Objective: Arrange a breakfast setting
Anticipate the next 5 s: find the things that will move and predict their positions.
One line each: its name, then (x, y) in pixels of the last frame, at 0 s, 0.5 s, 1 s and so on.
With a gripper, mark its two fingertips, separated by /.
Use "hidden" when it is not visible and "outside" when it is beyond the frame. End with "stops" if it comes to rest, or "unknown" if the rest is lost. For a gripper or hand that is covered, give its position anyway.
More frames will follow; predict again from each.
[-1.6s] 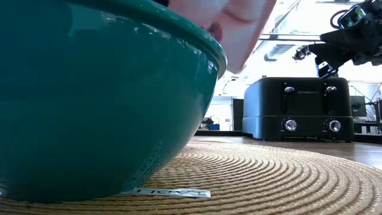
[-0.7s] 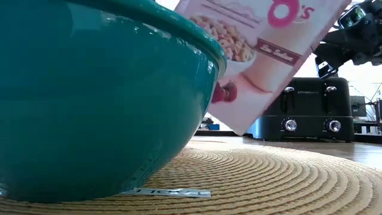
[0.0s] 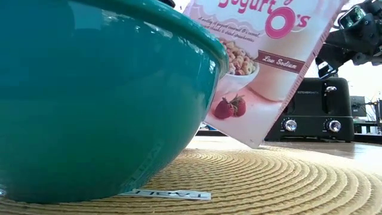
pink cereal box: (253, 53) (249, 55) (245, 55) (240, 49) (238, 39) (236, 29) (233, 32) (231, 26) (232, 25) (232, 18) (233, 12)
robot's left gripper: (192, 59)/(191, 59) (189, 66)/(188, 66) (188, 67)/(187, 67) (194, 59)/(194, 59) (201, 51)/(201, 51) (203, 49)/(203, 49) (203, 52)/(203, 52) (205, 47)/(205, 47) (205, 47)/(205, 47) (206, 44)/(206, 44) (210, 32)/(210, 32)
robot's right gripper: (320, 38)/(311, 47) (320, 38)/(311, 47) (320, 38)/(311, 47) (313, 43)/(305, 49) (306, 45)/(301, 53) (307, 46)/(301, 52) (307, 46)/(301, 52) (306, 47)/(300, 52) (312, 42)/(296, 56) (311, 35)/(295, 53) (307, 28)/(294, 51)

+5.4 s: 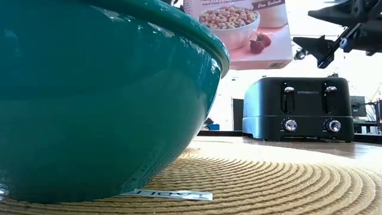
pink cereal box: (233, 8) (233, 6) (233, 5) (233, 4) (233, 2) (234, 2) (235, 2) (235, 2) (235, 1) (236, 1) (242, 2)
robot's left gripper: (211, 30)/(211, 30) (212, 26)/(212, 26) (212, 26)/(212, 26) (213, 21)/(213, 21) (213, 21)/(213, 21) (214, 19)/(214, 19) (213, 14)/(213, 14) (213, 10)/(213, 10) (213, 8)/(213, 8) (214, 5)/(214, 5) outside
robot's right gripper: (308, 14)/(294, 38) (296, 8)/(286, 29) (274, 10)/(268, 29) (252, 15)/(249, 31) (254, 9)/(252, 21) (256, 6)/(253, 16) (259, 13)/(254, 28) (262, 17)/(257, 34) (261, 20)/(257, 33) (262, 17)/(258, 30) (270, 22)/(266, 33)

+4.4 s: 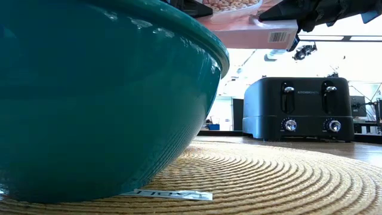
pink cereal box: (235, 1) (241, 2) (246, 2) (250, 2) (248, 1) (245, 0) (236, 5) (226, 10) (215, 14) (201, 12) (187, 10)
robot's left gripper: (213, 7)/(213, 7) outside (199, 6)/(200, 0) (195, 12)/(196, 7) (187, 19)/(188, 14) (170, 1)/outside (163, 5)/(163, 1) (161, 14)/(162, 10) (161, 14)/(162, 10) (160, 18)/(161, 14) (160, 18)/(161, 15)
robot's right gripper: (261, 19)/(258, 32) (268, 19)/(265, 31) (274, 19)/(270, 31) (279, 12)/(274, 24) (286, 4)/(278, 16) outside outside outside (276, 16)/(264, 7) (261, 5)/outside outside

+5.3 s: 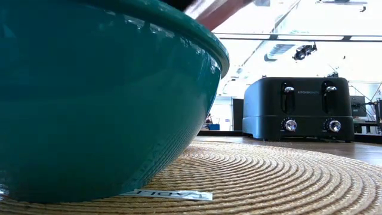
pink cereal box: (179, 9) (172, 7) (170, 7) (170, 9) (179, 11) (191, 13) (203, 15) (206, 17) (209, 24) (224, 39) (230, 73)
robot's left gripper: (160, 18)/(161, 15) (160, 18)/(161, 15) (160, 18)/(161, 15) (160, 18)/(161, 15) (160, 18)/(161, 15) (160, 18)/(161, 15) (160, 18)/(161, 15) (160, 19)/(161, 15) (160, 19)/(161, 14) (156, 24)/(158, 22) (154, 26)/(157, 24)
robot's right gripper: outside outside outside outside outside (261, 6)/outside (269, 13)/(258, 1) (270, 12)/(260, 4) (274, 12)/(266, 11) (265, 3)/(263, 9) (258, 32)/(258, 34)

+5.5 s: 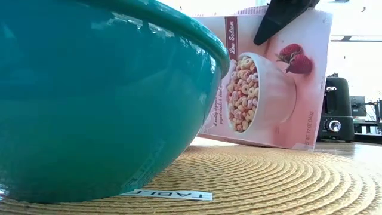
pink cereal box: (230, 79) (227, 78) (224, 76) (208, 74) (192, 72) (177, 73) (167, 82) (160, 90) hidden hidden hidden
robot's left gripper: (155, 26)/(157, 23) (155, 26)/(157, 24) (155, 26)/(157, 23) (147, 17)/(149, 15) outside (136, 1)/outside (136, 3)/outside stops
robot's right gripper: (256, 44)/(257, 48) (256, 46)/(256, 46) (252, 45)/(252, 45) (235, 35)/(235, 35) (220, 33)/(220, 33) (208, 50)/(208, 50) (200, 68)/(200, 68) (196, 78)/(196, 78) (194, 85)/(194, 85) (191, 91)/(191, 91) (187, 93)/(188, 93)

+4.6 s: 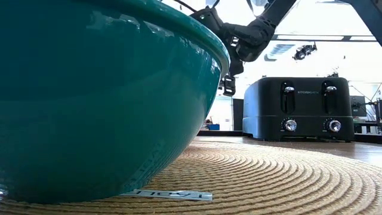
robot's left gripper: (135, 6)/(136, 2) (135, 6)/(136, 2) (135, 6)/(136, 2) (135, 6)/(136, 3) (135, 6)/(136, 3) (133, 11)/(134, 8) (130, 16)/(129, 13) stops
robot's right gripper: (191, 92)/(191, 92) (188, 94)/(188, 94) (197, 95)/(197, 95) (192, 105)/(192, 105) (190, 108)/(190, 108) (189, 109)/(189, 109) (191, 108)/(191, 108) (191, 106)/(191, 106) (190, 104)/(190, 104) (187, 106)/(187, 106) (183, 107)/(188, 108)

